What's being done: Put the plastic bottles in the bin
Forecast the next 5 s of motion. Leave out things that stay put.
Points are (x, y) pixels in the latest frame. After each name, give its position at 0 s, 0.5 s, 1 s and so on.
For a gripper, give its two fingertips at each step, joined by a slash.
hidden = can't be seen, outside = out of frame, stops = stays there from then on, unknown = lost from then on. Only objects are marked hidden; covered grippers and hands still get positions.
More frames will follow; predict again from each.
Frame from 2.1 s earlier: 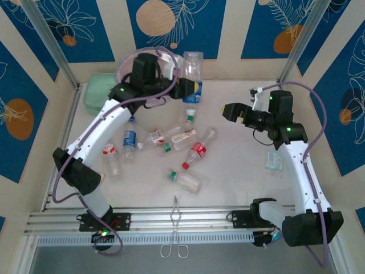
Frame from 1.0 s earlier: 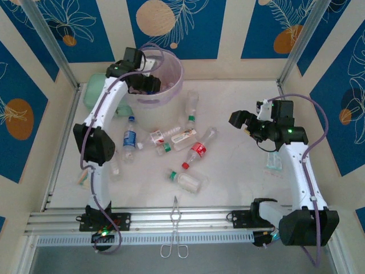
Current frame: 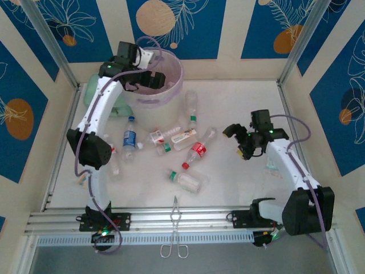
cola bottle with red cap: (200, 147) (200, 147) (200, 147) (201, 149) (210, 151) (207, 148) (197, 139) (196, 128) (195, 117) (178, 98) (158, 77)
robot's left gripper: (145, 75)/(164, 80) (129, 83)/(149, 93) (152, 132)/(167, 137) (155, 134)/(170, 137) (158, 130)/(173, 131) (186, 132)/(196, 138) (194, 133)/(206, 139) (200, 133)/(206, 137) (197, 122)/(204, 126) (153, 56)/(163, 58) (152, 62)/(161, 63)
robot's right gripper: (230, 135)/(241, 151) (215, 132)/(224, 148) (208, 126)/(216, 142) (213, 132)/(218, 141) (226, 134)/(232, 143) (213, 123)/(219, 130) (200, 113)/(206, 120) (204, 112)/(210, 118) (229, 113)/(240, 127) (230, 121)/(241, 136) (231, 122)/(242, 138)

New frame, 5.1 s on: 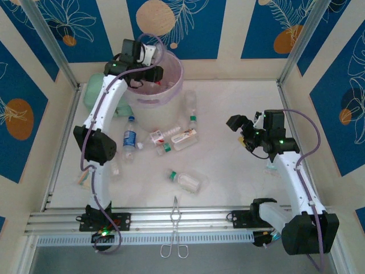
short clear bottle with green cap: (186, 182) (186, 182) (186, 182) (186, 182) (186, 182) (186, 182) (189, 168) (187, 150) (178, 125) (175, 121) (162, 88)
robot's left gripper: (153, 70)/(161, 72) (154, 91)/(163, 93) (151, 78)/(169, 82) (134, 65)/(155, 72) (131, 98)/(151, 103) (131, 101)/(151, 104) (134, 99)/(153, 101) (146, 95)/(161, 93) (164, 98)/(175, 96) (171, 98)/(178, 97) (161, 66)/(167, 66)
robot's right gripper: (231, 122)/(242, 138) (232, 123)/(244, 138) (232, 125)/(244, 141) (202, 140)/(221, 143) (188, 185)/(201, 169) (190, 186)/(200, 172) (194, 183)/(201, 174) (191, 152)/(200, 147) (178, 130)/(185, 126) (174, 128)/(181, 124) (186, 116)/(203, 110)

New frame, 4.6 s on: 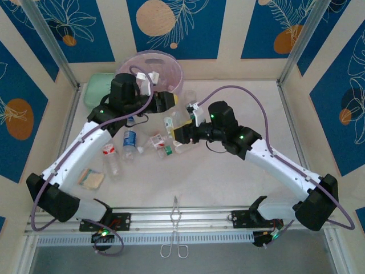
short clear bottle with green cap: (174, 120) (159, 81) (148, 80) (142, 83) (148, 91) (154, 95) (154, 95) (154, 95) (154, 95) (154, 95) hidden
clear bottle with green neck band: (192, 108) (192, 108) (192, 108) (192, 108) (192, 108) (192, 108) (192, 108) (194, 108) (202, 108) (209, 96) (191, 102)
robot's left gripper: (172, 98)/(177, 97) (154, 57)/(161, 56) (132, 48)/(141, 47) (141, 65)/(148, 66) (143, 77)/(159, 79) (132, 54)/(153, 57) (129, 84)/(148, 87) (126, 92)/(144, 93) (128, 91)/(146, 90) (114, 91)/(136, 91) (140, 87)/(157, 88)
robot's right gripper: (174, 128)/(182, 124) (196, 114)/(213, 109) (216, 122)/(233, 123) (217, 123)/(235, 124) (225, 127)/(243, 132) (213, 118)/(231, 126) (193, 113)/(205, 116) (191, 118)/(200, 120) (198, 120)/(204, 121) (209, 109)/(216, 110) (195, 119)/(201, 119)

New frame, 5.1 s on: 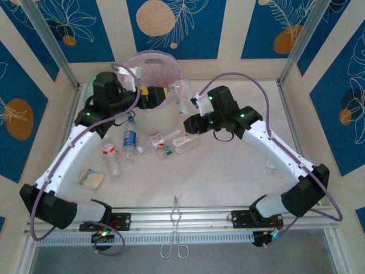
clear bottle with green neck band: (186, 104) (170, 107) (168, 101) (152, 63) (151, 65) (156, 77) (158, 82) stops
robot's left gripper: (150, 88)/(166, 89) (161, 89)/(170, 89) (159, 80)/(167, 81) (134, 36)/(143, 35) (146, 48)/(155, 49) (152, 62)/(161, 65) (157, 65)/(166, 68) (155, 74)/(172, 79) (140, 54)/(160, 62) (129, 99)/(149, 106) (136, 111)/(153, 113)
robot's right gripper: (188, 123)/(194, 121) (169, 127)/(174, 125) (170, 121)/(185, 116) (204, 114)/(221, 116) (207, 118)/(224, 122) (207, 119)/(224, 123) (214, 123)/(232, 131) (205, 132)/(218, 145) (195, 131)/(206, 147) (189, 129)/(198, 143) (190, 131)/(197, 140)

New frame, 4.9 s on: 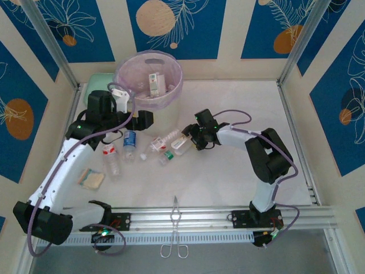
clear bottle with green neck band: (158, 85) (158, 85) (158, 85) (158, 85) (158, 85) (158, 85) (158, 85) (161, 87) (164, 89) stops
clear bottle with orange and white label: (179, 148) (192, 138) (188, 133) (184, 128) (181, 123) (166, 82) (153, 66) (159, 74) (164, 81) (164, 82) (168, 84)
robot's left gripper: (135, 112)/(153, 114) (140, 109)/(155, 109) (159, 107)/(171, 106) (178, 117)/(188, 119) (183, 119)/(189, 120) (165, 79)/(170, 80) (151, 58)/(158, 57) (158, 69)/(165, 69) (159, 75)/(172, 76) (159, 67)/(166, 67) (161, 76)/(167, 76)
robot's right gripper: (188, 132)/(195, 142) (203, 122)/(210, 130) (201, 113)/(208, 117) (189, 106)/(193, 108) (188, 104)/(191, 106) (209, 95)/(220, 101) (221, 106)/(234, 115) (221, 108)/(235, 117) (221, 109)/(236, 118) (220, 110)/(235, 119) (214, 114)/(230, 123)

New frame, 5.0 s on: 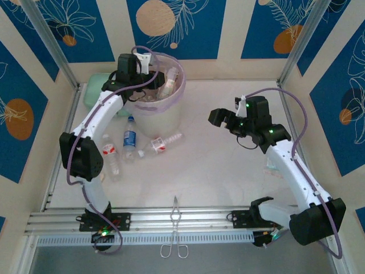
clear bottle with orange and white label: (168, 84) (161, 82) (160, 82) (160, 82) (160, 82) (160, 82) (160, 82) (159, 83) (157, 84) (156, 85) (155, 86)
water bottle with blue cap: (129, 139) (129, 139) (129, 139) (129, 139) (130, 139) (131, 137) (110, 105) (119, 88) (137, 77) (149, 72) (147, 74)
robot's left gripper: (161, 76)/(167, 76) (152, 65)/(169, 69) (124, 95)/(145, 104) (111, 140)/(128, 137) (124, 138)/(136, 134) (128, 138)/(135, 135) (106, 112)/(114, 110) (106, 57)/(113, 57) (141, 70)/(147, 70) (141, 74)/(151, 75) (144, 76)/(150, 77)
robot's right gripper: (214, 114)/(230, 123) (214, 115)/(230, 124) (219, 114)/(235, 124) (222, 111)/(238, 122) (235, 111)/(249, 124) (235, 112)/(249, 126) stops

